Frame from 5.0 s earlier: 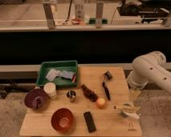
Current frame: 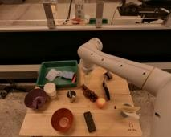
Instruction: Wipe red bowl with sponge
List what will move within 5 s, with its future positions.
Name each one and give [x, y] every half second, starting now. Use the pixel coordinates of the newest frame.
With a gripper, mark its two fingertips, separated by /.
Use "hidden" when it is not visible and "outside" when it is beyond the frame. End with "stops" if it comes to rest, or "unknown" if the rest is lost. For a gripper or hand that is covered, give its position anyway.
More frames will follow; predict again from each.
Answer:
robot's right gripper: [87, 83]/[80, 68] [84, 81]/[77, 66] [82, 79]/[75, 64] [79, 78]/[73, 64] [78, 78]/[72, 64] [77, 78]/[71, 63] [76, 77]/[71, 64] [76, 78]/[70, 64] [75, 77]/[70, 64] [70, 74]/[67, 61] [68, 78]/[66, 65]

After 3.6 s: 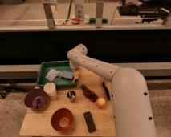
blue and green sponge: [67, 75] [67, 75] [67, 75] [67, 75] [67, 74] [67, 74] [65, 76] [64, 77] [63, 79] stops
robot's right gripper: [76, 78]/[71, 65] [74, 77]/[70, 63] [69, 75]/[66, 61] [68, 79]/[66, 65] [68, 80]/[67, 68] [69, 79]/[69, 71] [69, 77]/[68, 69] [68, 74]/[64, 65] [69, 79]/[59, 71] [72, 81]/[60, 74] [73, 80]/[59, 70]

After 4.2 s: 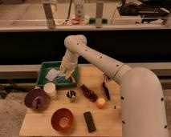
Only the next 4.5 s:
robot's right gripper: [69, 79]/[60, 74] [72, 81]/[58, 72] [76, 79]/[64, 69] [76, 76]/[67, 65] [70, 74]/[61, 63] [67, 78]/[60, 67] [68, 82]/[61, 71] [69, 83]/[63, 73] [67, 80]/[65, 77] [68, 79]/[67, 76]

